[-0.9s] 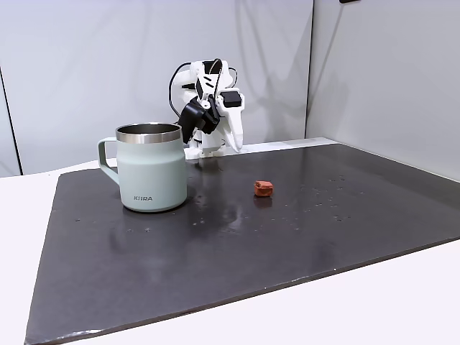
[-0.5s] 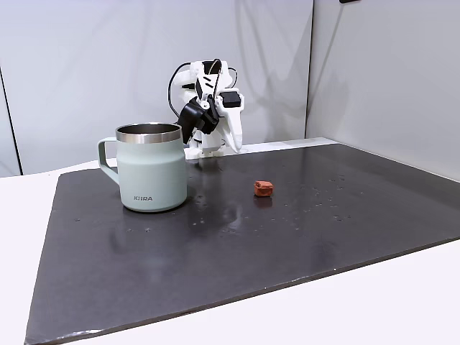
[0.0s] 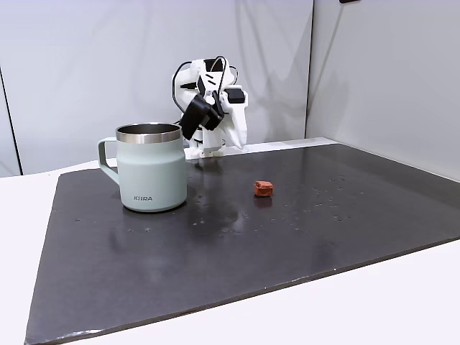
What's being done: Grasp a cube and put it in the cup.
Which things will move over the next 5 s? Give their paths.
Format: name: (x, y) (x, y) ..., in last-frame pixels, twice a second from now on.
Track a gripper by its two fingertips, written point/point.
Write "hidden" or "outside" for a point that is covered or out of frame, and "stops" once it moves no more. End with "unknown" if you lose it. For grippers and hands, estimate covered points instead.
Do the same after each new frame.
small red cube: (263, 188) (263, 188) (263, 188) (263, 188) (263, 188) (263, 189) (264, 189) (263, 188) (268, 135) (252, 92) (196, 82)
white robot gripper: (244, 144)/(241, 149) (257, 111)/(254, 116) (260, 132)/(255, 133) (263, 152)/(256, 150) (265, 169)/(257, 163) (265, 180)/(258, 173) (264, 191)/(258, 183) (262, 197)/(257, 187) (268, 142)/(262, 134) (251, 96)/(248, 93) (191, 86)/(195, 84)

